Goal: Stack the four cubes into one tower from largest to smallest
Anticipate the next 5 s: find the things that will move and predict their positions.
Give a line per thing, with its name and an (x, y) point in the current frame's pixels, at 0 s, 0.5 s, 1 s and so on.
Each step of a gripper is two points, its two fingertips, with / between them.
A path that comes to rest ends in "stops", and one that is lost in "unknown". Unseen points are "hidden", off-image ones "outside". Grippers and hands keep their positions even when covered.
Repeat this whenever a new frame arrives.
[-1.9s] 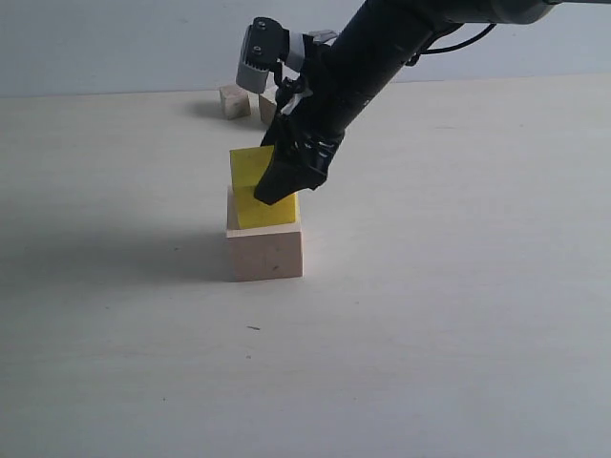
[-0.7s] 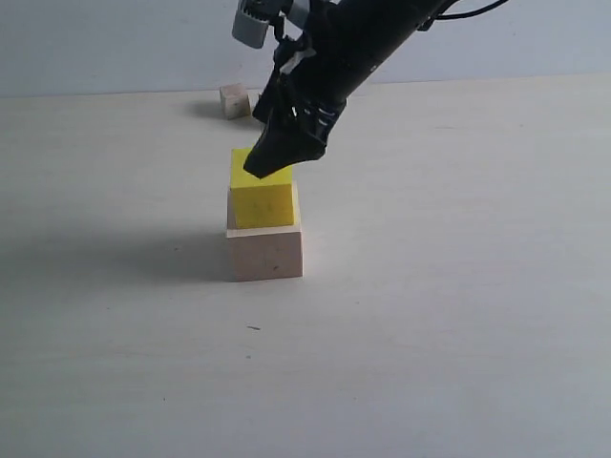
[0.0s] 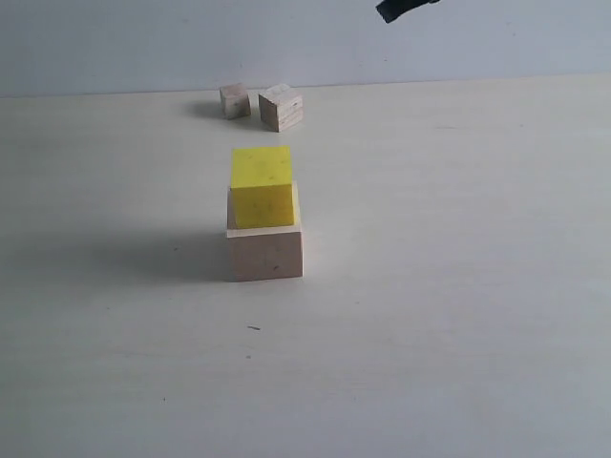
robot's right gripper: outside (370, 35)/(404, 15) (342, 29)/(384, 18) (304, 44)/(342, 36) (306, 35)/(345, 28) (300, 62)/(336, 54) (303, 89)/(337, 77) (305, 89)/(338, 74) (300, 103)/(328, 84) (293, 106)/(313, 80) (297, 87)/(298, 86)

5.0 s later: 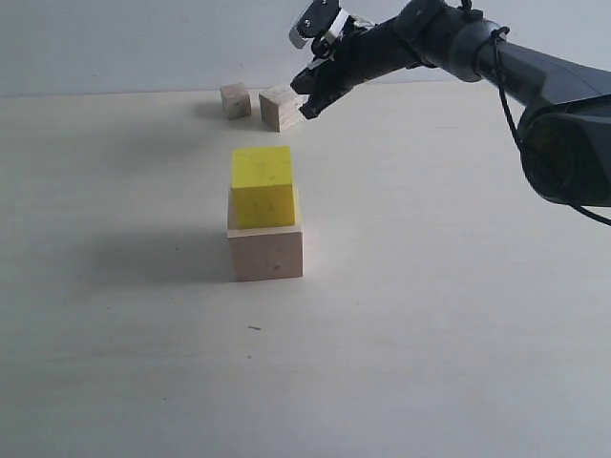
medium wooden cube: (281, 108) (281, 108) (281, 108) (281, 108) (295, 109) (301, 118) (301, 118) (328, 129) (353, 139) stops
robot's right gripper: (297, 87)/(298, 86) (293, 72)/(294, 72) (287, 86)/(287, 86) (290, 91)/(290, 91) (310, 95)/(310, 95) (323, 67)/(324, 67) (304, 103)/(304, 103) (339, 118)/(339, 118) (381, 73)/(382, 73) (370, 135)/(370, 135) (342, 125)/(389, 116)

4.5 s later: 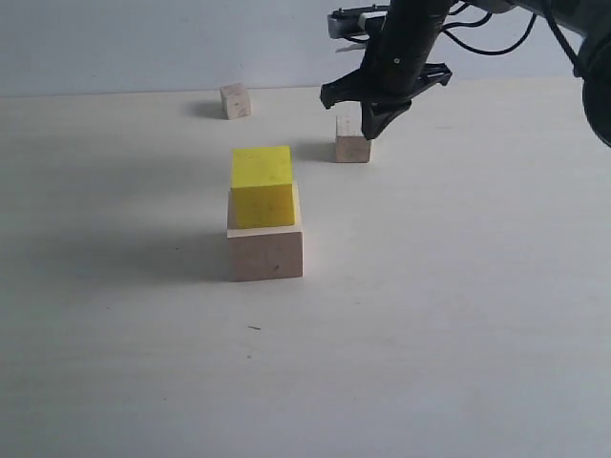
medium wooden cube: (353, 139) (353, 139) (353, 139) (353, 139) (353, 139) (355, 122) (360, 79) (353, 58) (330, 71) (309, 92) (283, 108)
robot's right gripper: (370, 135)/(370, 135) (342, 125)/(389, 116) (328, 90)/(378, 87) (326, 115)/(374, 113) (332, 127)/(379, 126) (337, 133)/(374, 132) (343, 60)/(384, 56) (353, 70)/(401, 60) (322, 51)/(370, 39) (266, 95)/(321, 80) (242, 84)/(306, 81)

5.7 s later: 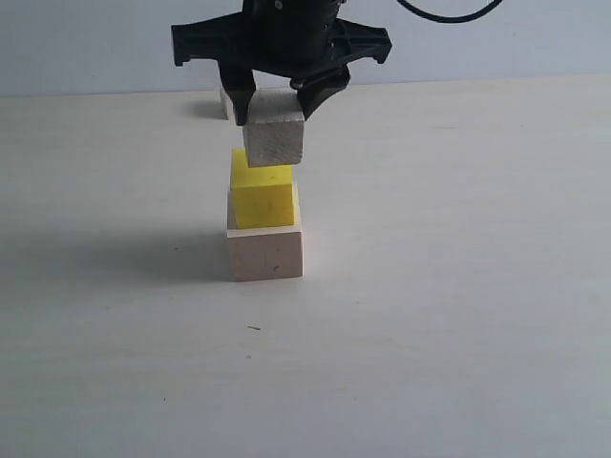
medium wooden cube: (273, 128) (268, 136) (265, 134) (261, 134) (261, 138) (262, 144) stops
robot's right gripper: (239, 118)/(298, 116) (234, 126)/(293, 124) (234, 125)/(293, 123) (227, 127)/(286, 124) (228, 129)/(286, 127) (222, 129)/(292, 127) (224, 138)/(297, 137) (215, 145)/(289, 148) (213, 142)/(288, 145) (228, 80)/(293, 80) (422, 122)/(422, 122)

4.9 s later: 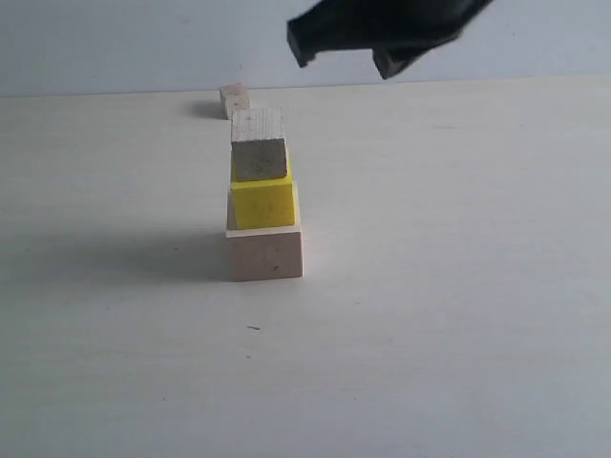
robot's left gripper: outside outside (80, 38)/(81, 38) (151, 31)/(152, 31) (191, 35)/(192, 35) (213, 56)/(213, 56) (235, 55)/(235, 55) (239, 66)/(240, 66) (242, 84)/(242, 84) (237, 92)/(238, 92) (230, 97)/(231, 97)
robot's right gripper: (388, 74)/(388, 74) (472, 271)/(472, 271) (469, 259)/(469, 259) (468, 251)/(469, 251) (460, 243)/(460, 243) (450, 255)/(450, 255) stops

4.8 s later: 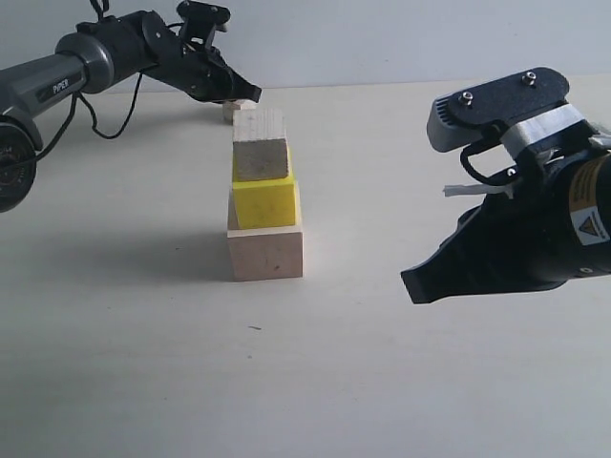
robot's left gripper: (235, 97)/(235, 97) (223, 101)/(224, 101) (211, 63)/(211, 63) (227, 64)/(228, 64) (235, 79)/(235, 79) (235, 79)/(235, 80) (236, 91)/(236, 91) (204, 49)/(205, 50) (220, 56)/(220, 56) (237, 71)/(237, 71) (238, 86)/(239, 86)
robot's right gripper: (448, 255)/(448, 254) (450, 256)/(450, 256) (450, 257)/(450, 256) (450, 258)/(450, 257) (450, 258)/(450, 257) (450, 258)/(450, 257) (450, 258)/(450, 257) (457, 243)/(457, 243) stops

